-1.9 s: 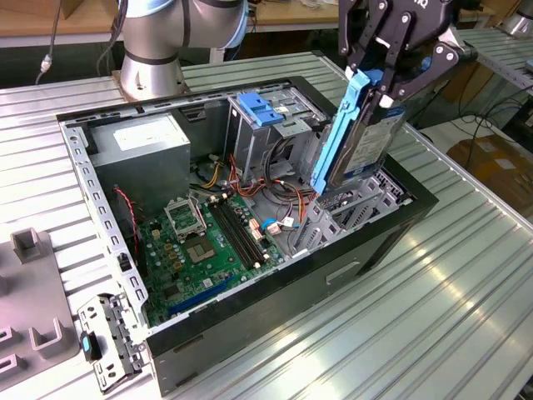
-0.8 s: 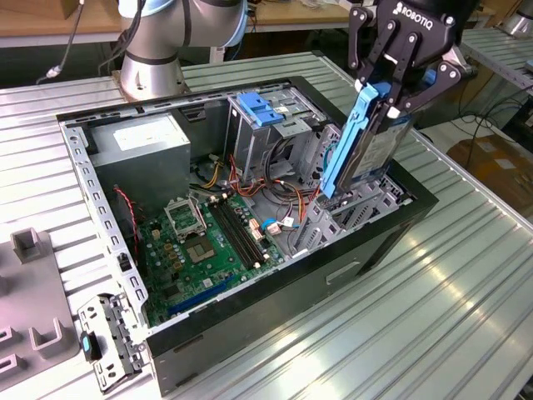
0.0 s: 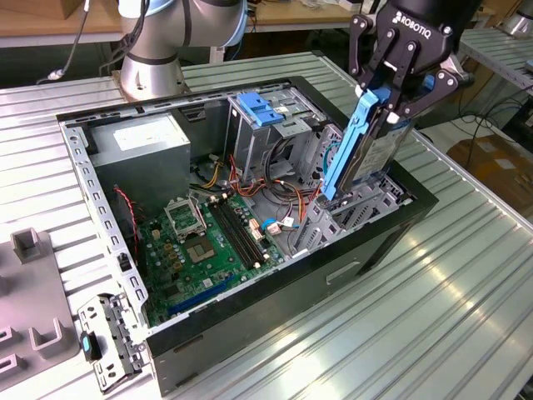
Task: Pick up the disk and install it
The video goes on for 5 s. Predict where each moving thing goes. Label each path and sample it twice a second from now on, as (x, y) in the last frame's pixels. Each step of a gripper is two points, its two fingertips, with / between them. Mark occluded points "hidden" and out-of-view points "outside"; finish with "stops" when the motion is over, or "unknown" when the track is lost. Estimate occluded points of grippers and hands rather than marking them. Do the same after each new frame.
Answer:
hard disk in blue caddy: (377, 135) (377, 137) (376, 138) (375, 140) (374, 142) (374, 143) (373, 145) (372, 146) stops
gripper: (363, 119)/(379, 132) (363, 119)/(379, 133) (362, 119)/(379, 133) (362, 121)/(378, 135) (361, 125)/(377, 138) (359, 128)/(375, 142) (359, 129)/(374, 143) (358, 130)/(374, 144) (357, 132)/(373, 146) stops

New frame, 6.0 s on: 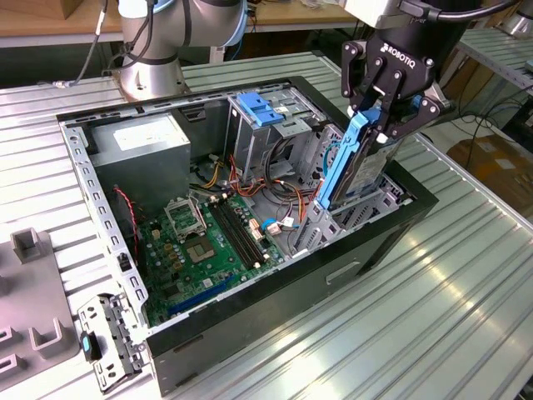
hard disk in blue caddy: (369, 151) (368, 152) (368, 153) (367, 155) (366, 156) (338, 206) (334, 213) stops
gripper: (355, 136)/(370, 150) (355, 137)/(370, 151) (353, 140)/(368, 154) (352, 142)/(367, 156) (352, 142)/(367, 156) (350, 140)/(369, 158) (349, 150)/(363, 163) (358, 167)/(362, 171) (364, 174)/(365, 174) (370, 172)/(370, 173) (369, 174)/(369, 174)

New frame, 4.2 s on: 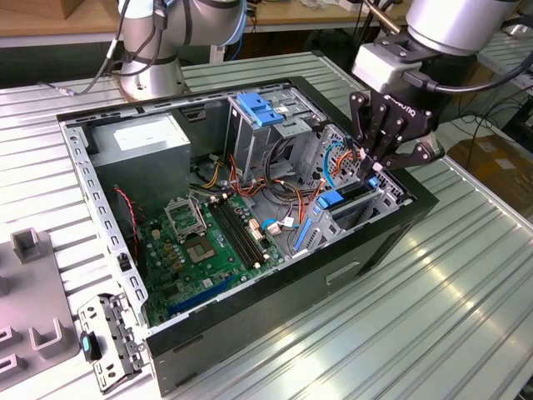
gripper: (368, 174)/(368, 174) (369, 174)/(369, 174) (369, 174)/(369, 174) (367, 173)/(368, 173) (367, 173)/(367, 173) (367, 173)/(367, 173) (367, 173)/(367, 173) (368, 171)/(369, 171) (380, 164)/(381, 164) (387, 157)/(387, 157) (388, 153)/(389, 154)

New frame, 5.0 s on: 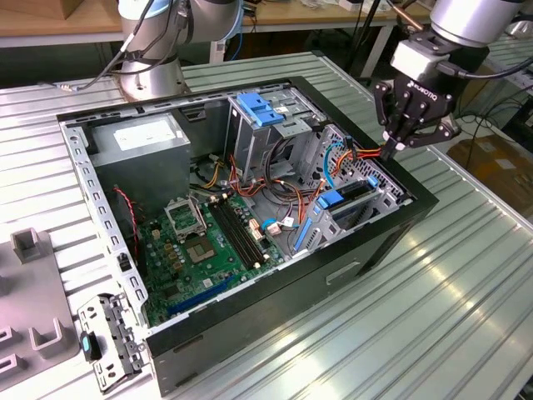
gripper: (388, 153)/(389, 154) (389, 153)/(389, 153) (389, 153)/(389, 153) (389, 153)/(389, 153) (388, 152)/(389, 152) (389, 150)/(390, 151) (386, 146)/(391, 147) (385, 145)/(390, 147) (382, 144)/(392, 147) stops

